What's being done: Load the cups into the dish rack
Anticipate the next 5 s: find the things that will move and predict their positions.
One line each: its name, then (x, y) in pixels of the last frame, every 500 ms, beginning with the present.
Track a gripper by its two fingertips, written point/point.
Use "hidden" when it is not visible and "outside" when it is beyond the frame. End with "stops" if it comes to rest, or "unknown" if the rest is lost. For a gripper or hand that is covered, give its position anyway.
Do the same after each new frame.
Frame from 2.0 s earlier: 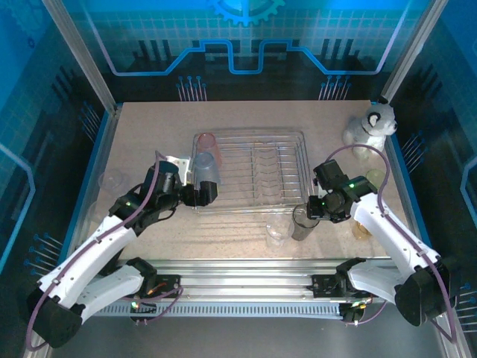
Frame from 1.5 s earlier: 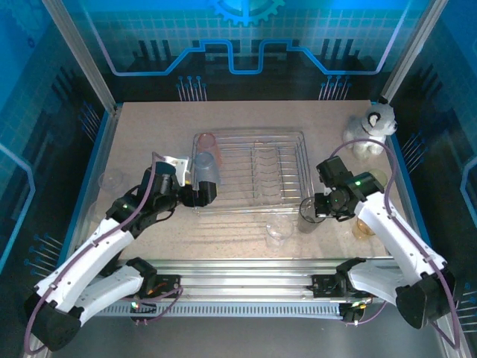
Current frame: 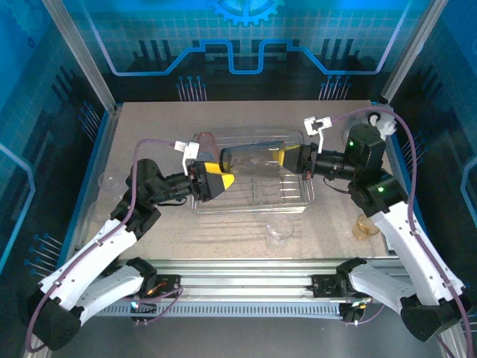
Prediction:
smoky gray cup: (253, 160) (238, 174) (236, 178) (239, 174) (232, 175) (226, 177) (219, 180) (214, 185) (209, 190) (207, 192) (206, 192)
robot's left gripper: (228, 168)/(233, 176) (231, 169)/(232, 181) (232, 170)/(232, 181) (232, 171)/(232, 182) (232, 173)/(230, 181) (217, 168)/(227, 172) (205, 185)/(222, 187) (198, 185)/(218, 187) (196, 189)/(215, 193) (197, 192)/(215, 197) (189, 188)/(215, 196)
robot's right gripper: (275, 155)/(275, 155) (254, 168)/(254, 168) (253, 171)/(254, 170) (257, 166)/(258, 166) (253, 170)/(254, 170) (282, 162)/(297, 159) (307, 173)/(324, 172) (312, 178)/(329, 177) stops

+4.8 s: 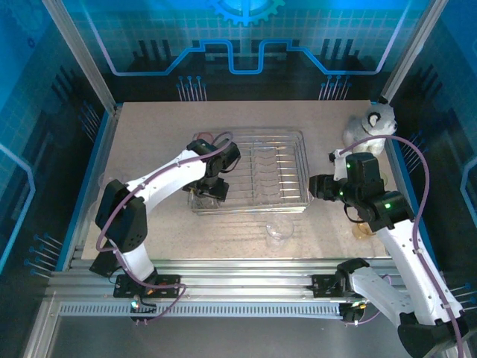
tall clear cup: (279, 230) (279, 230) (279, 230) (279, 230) (279, 230) (279, 230) (279, 229) (278, 223) (266, 201) (255, 179) (250, 170)
robot's left gripper: (193, 190)/(216, 197) (188, 187)/(215, 194) (183, 183)/(211, 189) (175, 177)/(205, 179) (177, 179)/(205, 181) (179, 178)/(207, 181) (180, 179)/(207, 182) (183, 178)/(210, 181) (205, 176)/(222, 187) (222, 174)/(229, 191) (232, 173)/(236, 187)
robot's right gripper: (313, 181)/(329, 180) (308, 181)/(325, 179) (299, 187)/(314, 186) (286, 214)/(301, 211) (286, 224)/(299, 220) (284, 224)/(294, 221) (291, 221)/(291, 221) (291, 216)/(291, 216) (287, 196)/(287, 196) (279, 169)/(279, 168) (273, 164)/(273, 164)

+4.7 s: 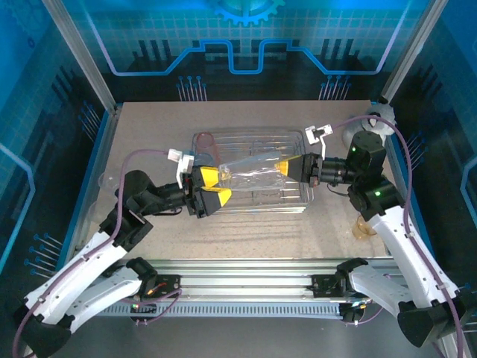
smoky gray cup: (206, 192) (206, 192) (206, 192) (206, 192) (206, 192) (206, 192) (204, 192) (194, 204) (197, 215) stops
tall clear cup: (252, 172) (248, 168) (244, 164) (241, 160) (237, 158) (233, 156) (235, 153) (233, 153) (229, 159) (227, 165) (227, 167)
wire dish rack: (250, 171) (250, 171) (250, 171) (250, 171) (249, 171) (249, 171) (247, 171) (237, 180) (241, 189) stops
pink cup: (209, 150) (209, 150) (209, 150) (209, 150) hidden hidden hidden (197, 161) (199, 168) stops
blue cup: (206, 171) (206, 171) (206, 171) (206, 171) (206, 171) (206, 171) (204, 171) (194, 181) (196, 191) stops
robot's left gripper: (225, 174)/(230, 190) (235, 174)/(238, 187) (235, 175)/(237, 184) (226, 167)/(236, 171) (216, 164)/(232, 165) (219, 157)/(237, 159) (222, 154)/(240, 158) (220, 153)/(238, 157) (216, 157)/(233, 162) (214, 163)/(231, 169) (215, 165)/(232, 172)
robot's right gripper: (277, 166)/(277, 166) (270, 165)/(270, 165) (266, 166)/(266, 166) (275, 164)/(280, 164) (307, 180)/(322, 181) (309, 191)/(320, 191) (308, 194)/(309, 194) (300, 201)/(301, 201) (305, 213)/(305, 213) (307, 214)/(321, 213) (310, 210)/(326, 209)

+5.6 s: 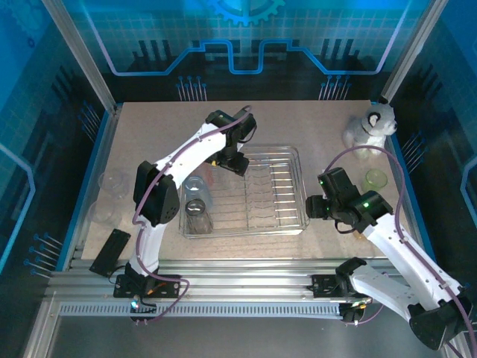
short clear cup: (114, 183) (114, 183) (114, 183) (114, 183) (114, 183) (114, 183) (114, 183) (117, 181) (121, 175) (133, 151) (167, 134)
robot's left gripper: (216, 165)/(236, 173) (215, 156)/(237, 164) (184, 143)/(209, 148) (129, 157)/(152, 153) (119, 169)/(138, 163) (112, 180)/(128, 173) (114, 175)/(125, 170) (119, 177)/(126, 174) (127, 173)/(129, 172) (130, 142)/(132, 141) (169, 128)/(169, 128)
robot's right gripper: (312, 206)/(328, 205) (313, 205)/(330, 204) (313, 200)/(330, 198) (311, 195)/(330, 192) (311, 199)/(330, 197) (310, 200)/(328, 198) (310, 202)/(328, 200) (311, 202)/(329, 200) (313, 202)/(330, 200) (314, 196)/(333, 194) (309, 174)/(333, 170)

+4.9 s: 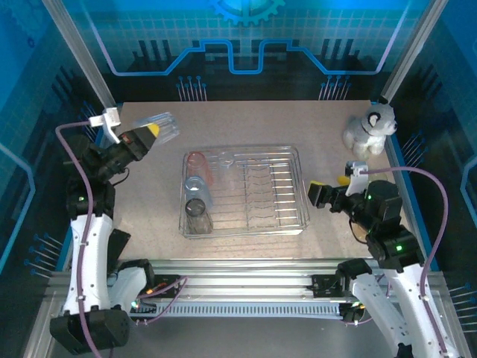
short clear cup: (157, 130) (208, 150) (224, 155) (228, 153) (230, 154) (234, 158) (236, 164) (232, 180) (231, 188) stops
robot's left gripper: (156, 126)/(156, 126) (204, 146)/(204, 147) (221, 152)/(221, 153) (223, 149)/(223, 150) (224, 149)/(224, 150) (219, 155)/(220, 159) (157, 175)/(182, 169) (122, 187)/(149, 175) (118, 190)/(145, 177) (120, 192)/(147, 180) (121, 194)/(148, 182)
robot's right gripper: (312, 182)/(337, 178) (283, 152)/(296, 148) (247, 155)/(256, 147) (234, 159)/(240, 151) (233, 157)/(237, 152) (234, 157)/(242, 153) (236, 172)/(251, 166) (231, 187)/(244, 177) (228, 194)/(241, 183) stops

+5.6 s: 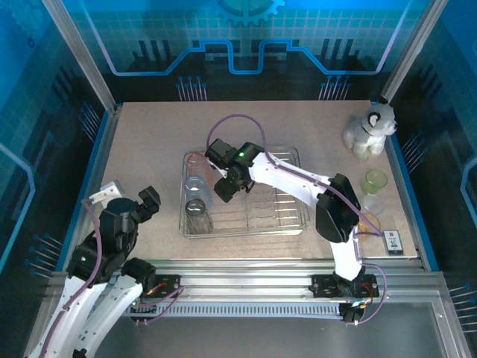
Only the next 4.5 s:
short clear cup: hidden hidden hidden (105, 214) (105, 214) (107, 213) (114, 204) (125, 185) (155, 171) (194, 163)
robot's left gripper: (121, 204)/(148, 190) (120, 207)/(149, 192) (112, 214)/(137, 195) (109, 214)/(132, 195) (103, 215)/(120, 198) (110, 206)/(120, 195) (116, 196)/(117, 196) (122, 174)/(122, 174) (144, 159)/(145, 159) (187, 153)/(187, 153)
robot's right gripper: (227, 194)/(244, 178) (247, 189)/(267, 175) (288, 190)/(310, 182) (294, 197)/(314, 192) (290, 196)/(309, 190) (290, 198)/(309, 192) (295, 199)/(314, 194) (298, 196)/(318, 191) (298, 190)/(317, 185) (285, 178)/(303, 172)

